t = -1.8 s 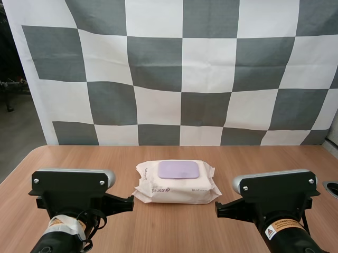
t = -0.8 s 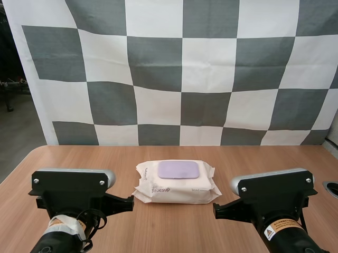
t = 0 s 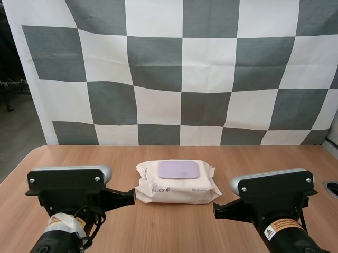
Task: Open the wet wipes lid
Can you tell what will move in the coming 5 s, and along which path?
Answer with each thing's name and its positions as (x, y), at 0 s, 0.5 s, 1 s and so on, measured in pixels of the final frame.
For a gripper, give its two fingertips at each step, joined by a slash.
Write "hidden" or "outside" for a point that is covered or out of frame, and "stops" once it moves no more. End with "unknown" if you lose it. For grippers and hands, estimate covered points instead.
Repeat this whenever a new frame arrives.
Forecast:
robot's left gripper: (104, 173)/(104, 173) (94, 131)/(94, 131) (63, 75)/(63, 75) (58, 55)/(58, 55) (56, 4)/(56, 4) (60, 45)/(60, 45) (69, 84)/(69, 84) (82, 137)/(82, 137) (85, 159)/(85, 159) (94, 172)/(94, 172) (121, 183)/(121, 183)
robot's right gripper: (245, 182)/(245, 182) (245, 182)/(245, 182) (239, 180)/(239, 180) (235, 170)/(235, 170) (255, 144)/(255, 144) (304, 111)/(304, 111) outside (269, 13)/(269, 13) (245, 84)/(245, 84) (261, 133)/(261, 133) (269, 140)/(269, 140)

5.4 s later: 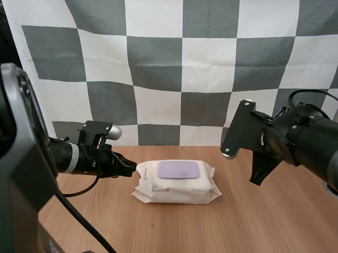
robot's left gripper: (134, 168)/(134, 168) (135, 181)/(140, 183) (135, 181)/(147, 187) (138, 179)/(151, 186) (144, 188)/(156, 194) (149, 186)/(160, 192) (149, 183)/(160, 189) (150, 182)/(160, 188) (156, 188)/(166, 196) (158, 192)/(161, 194) (160, 193)/(162, 194)
robot's right gripper: (266, 147)/(266, 147) (261, 141)/(261, 141) (259, 139)/(259, 139) (259, 140)/(259, 140) (259, 141)/(259, 141) (258, 141)/(258, 141) (257, 141)/(257, 141) (257, 141)/(257, 141) (258, 141)/(258, 141) (256, 142)/(256, 142) (214, 179)/(214, 179)

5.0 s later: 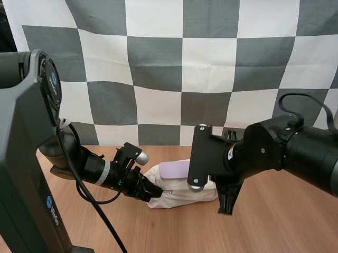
purple flip lid: (180, 170) (179, 170) (179, 170) (179, 170) (177, 168) (176, 163) (174, 156) (170, 152) (172, 152) (174, 153) (174, 153)
robot's left gripper: (160, 193)/(162, 194) (160, 195)/(162, 196) (160, 195)/(161, 196) (160, 195)/(161, 196) (161, 195)/(163, 196) (162, 195)/(163, 196) (162, 196)/(164, 197) (163, 197)/(163, 198) (158, 195)/(160, 197) (150, 184)/(158, 192) (130, 140)/(143, 150)
robot's right gripper: (214, 179)/(214, 179) (187, 199)/(186, 188) (185, 189)/(184, 174) (185, 182)/(184, 168) (184, 177)/(183, 166) (182, 165)/(182, 164) (182, 151)/(182, 151) (174, 148)/(174, 148) (175, 150)/(175, 150) (173, 141)/(178, 129) (205, 91)/(214, 82)

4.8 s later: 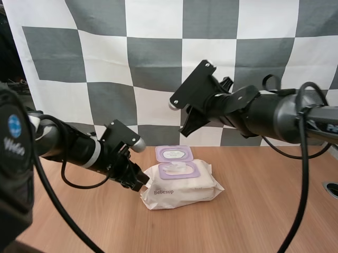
robot's left gripper: (138, 169)/(148, 179) (109, 91)/(125, 98) (32, 26)/(70, 40) (50, 123)/(81, 130) (64, 161)/(89, 164) (84, 169)/(84, 169) (79, 178)/(79, 178) (74, 185)/(74, 185) (84, 158)/(84, 158) (89, 171)/(89, 171) (88, 181)/(88, 181)
robot's right gripper: (191, 107)/(199, 98) (233, 71)/(236, 68) (257, 55)/(257, 55) (281, 94)/(281, 94) (273, 151)/(273, 151) (263, 162)/(263, 162) (247, 172)/(247, 172) (242, 174)/(242, 174) (245, 163)/(245, 163) (239, 167)/(239, 167) (236, 170)/(236, 170)

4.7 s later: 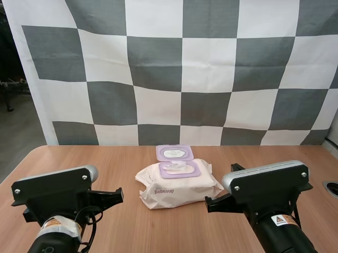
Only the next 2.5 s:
robot's left gripper: (88, 182)/(88, 182) (88, 181)/(88, 181) (96, 180)/(96, 180) (101, 180)/(101, 180) stops
robot's right gripper: (236, 170)/(236, 170) (240, 173)/(240, 173) (254, 179)/(254, 179) (259, 181)/(259, 181) stops

